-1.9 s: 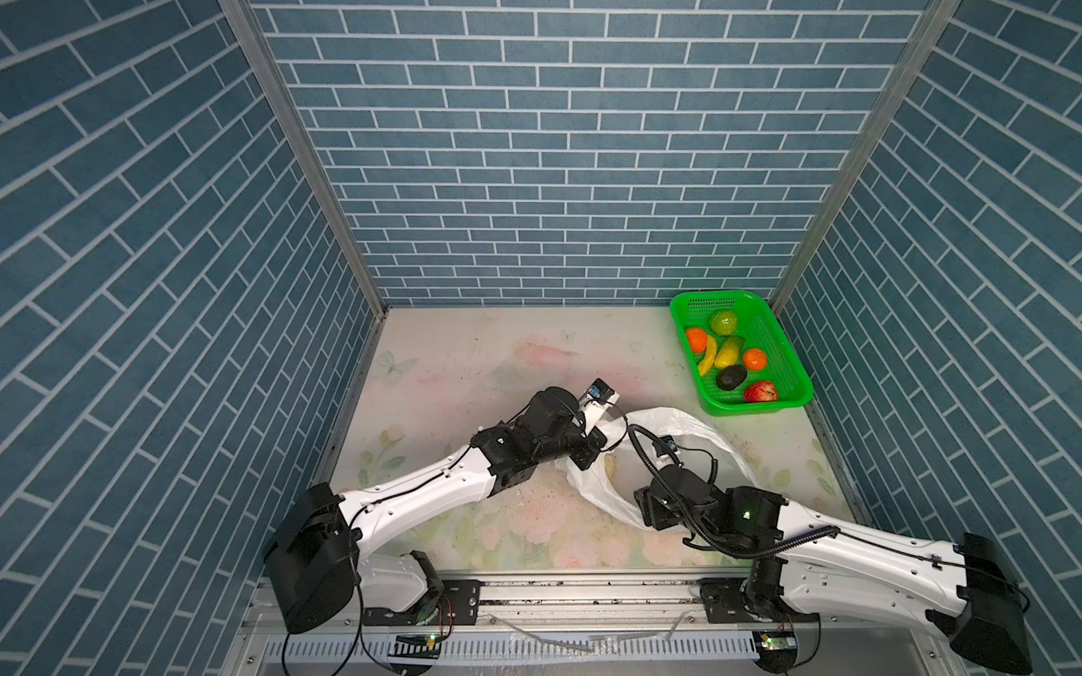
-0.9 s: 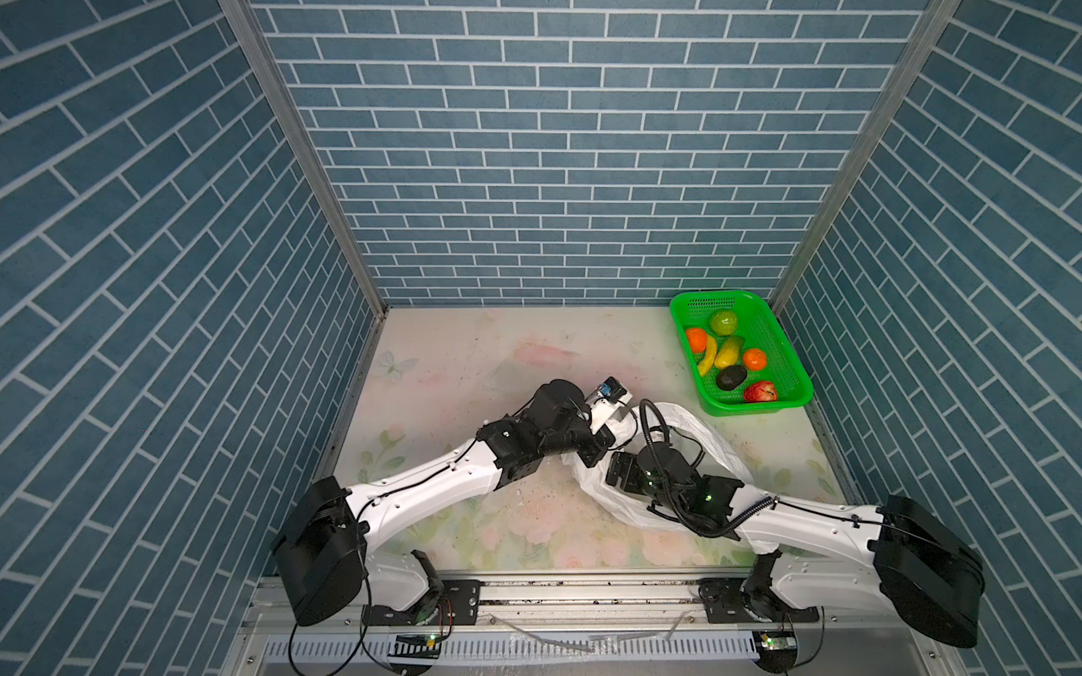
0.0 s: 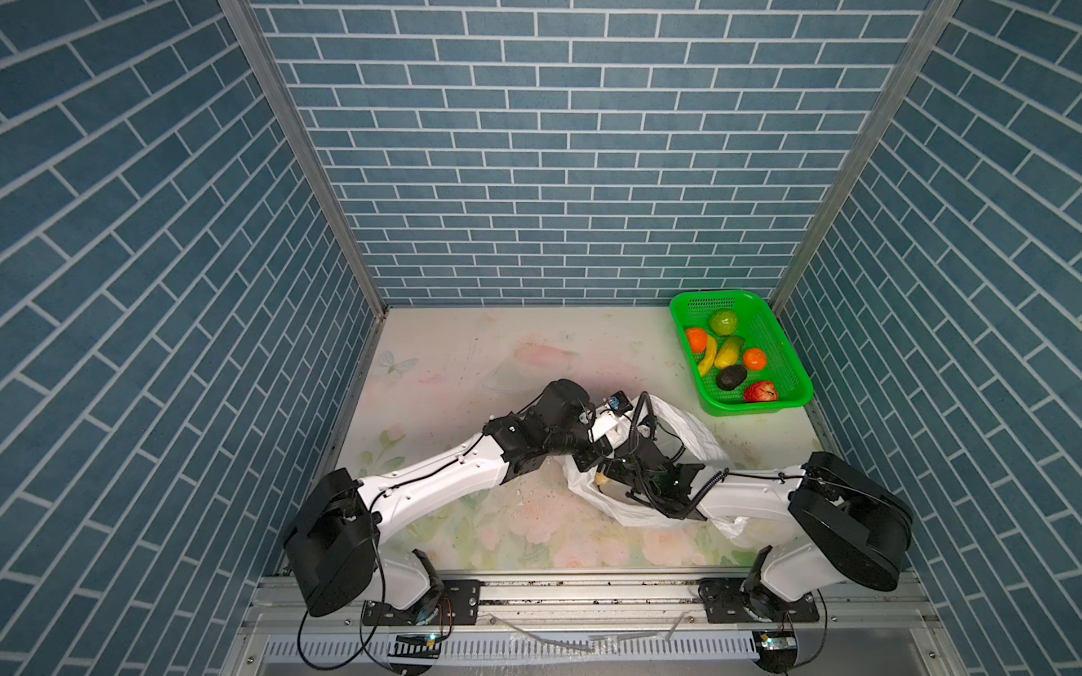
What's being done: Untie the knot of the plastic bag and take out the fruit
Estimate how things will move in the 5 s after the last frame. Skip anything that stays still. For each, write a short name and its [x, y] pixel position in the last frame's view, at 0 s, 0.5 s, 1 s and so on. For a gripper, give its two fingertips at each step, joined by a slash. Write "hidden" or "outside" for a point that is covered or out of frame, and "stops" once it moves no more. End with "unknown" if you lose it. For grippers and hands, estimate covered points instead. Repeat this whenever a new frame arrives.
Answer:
pale yellow fruit: [604, 478] [605, 477] [604, 478] [602, 479] [604, 480] [602, 480] [606, 479] [610, 479] [613, 476] [617, 462] [621, 450]
robot's right gripper: [593, 448]/[623, 461] [589, 444]/[622, 456] [584, 456]/[616, 463] [590, 460]/[624, 467] [590, 461]/[626, 467] [591, 461]/[615, 465] [600, 466]/[624, 470] [604, 471]/[628, 475] [607, 467]/[631, 469] [616, 445]/[640, 448] [623, 426]/[646, 433]

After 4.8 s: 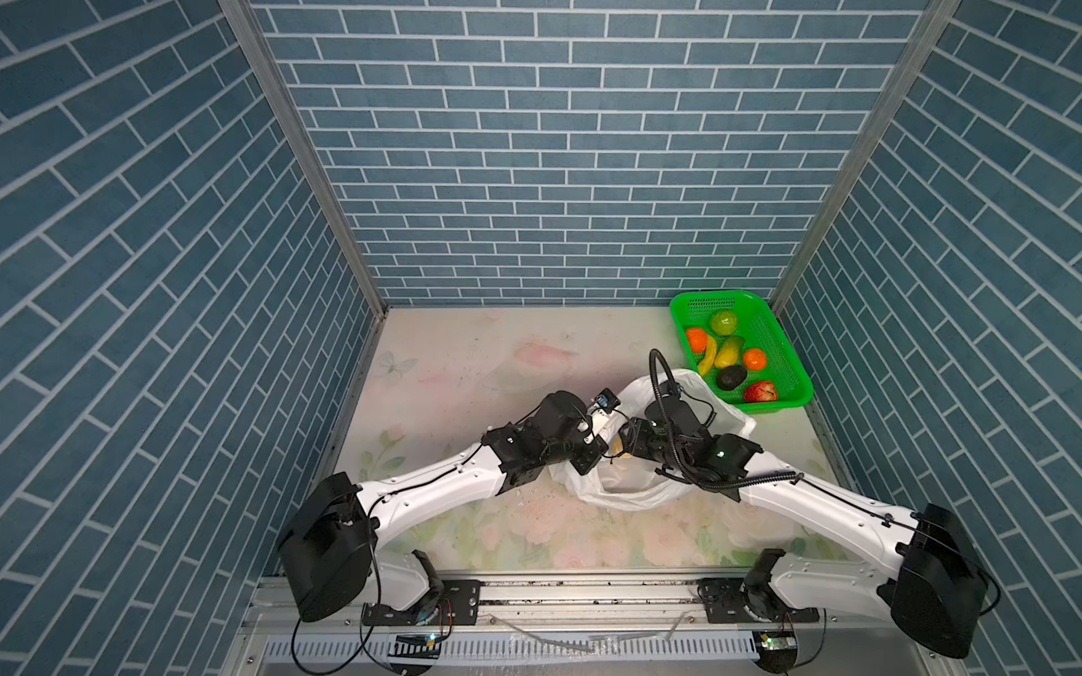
white plastic bag: [651, 444] [651, 444] [651, 444] [651, 447] [651, 450] [649, 450] [648, 450] [646, 450] [627, 416] [608, 382] [596, 368]
pale yellow fruit: [619, 444] [625, 457] [631, 470] [680, 410] [730, 350] stops
robot's left gripper: [608, 437]/[608, 437] [605, 433]/[605, 433] [598, 429]/[598, 429] [593, 430]/[593, 430] [585, 434]/[585, 434] [581, 436]/[581, 436] [580, 435]/[580, 435] [576, 428]/[576, 428] [558, 408]/[558, 408] [530, 364]/[530, 364] [519, 352]/[555, 368]
robot's right gripper: [621, 429]/[644, 435] [619, 443]/[642, 448] [627, 450]/[650, 454] [680, 373]/[702, 384] [732, 334]/[749, 351] [732, 321]/[747, 338] [724, 319]/[746, 341] [726, 328]/[752, 350] [718, 375]/[749, 398] [717, 406]/[750, 428] [715, 408]/[748, 431]

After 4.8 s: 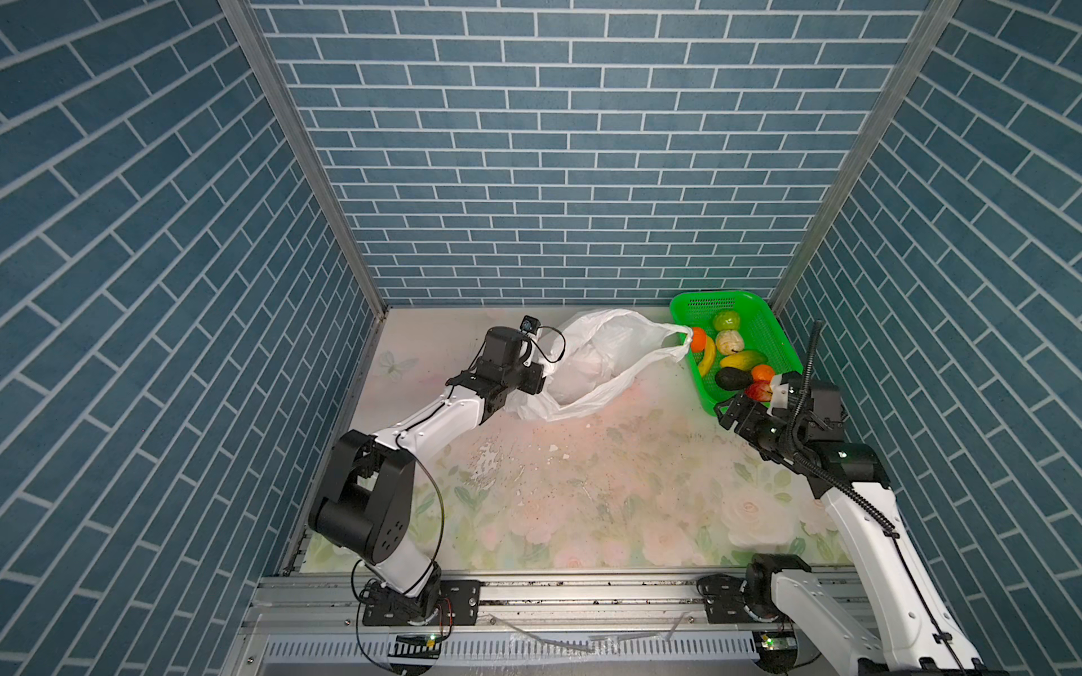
white plastic bag: [597, 362] [594, 379] [591, 395] [588, 412] [586, 409] [583, 409] [592, 390] [596, 383] [600, 375] stops
robot's left gripper: [523, 356]/[547, 366] [524, 355]/[559, 374] [524, 387]/[557, 405] [525, 387]/[557, 406] [529, 385]/[560, 402] [531, 388]/[562, 406] [525, 389]/[557, 412] [507, 389]/[543, 410] [489, 391]/[529, 408] [473, 398]/[514, 411] [442, 401]/[485, 407]
robot's right gripper: [715, 407]/[748, 430] [712, 406]/[745, 428] [662, 394]/[696, 399] [600, 378]/[632, 368] [563, 366]/[591, 364] [568, 363]/[571, 363] [576, 334]/[577, 334] [569, 331]/[592, 337] [639, 353]/[675, 356] [711, 382]/[754, 391] [735, 398]/[777, 411]

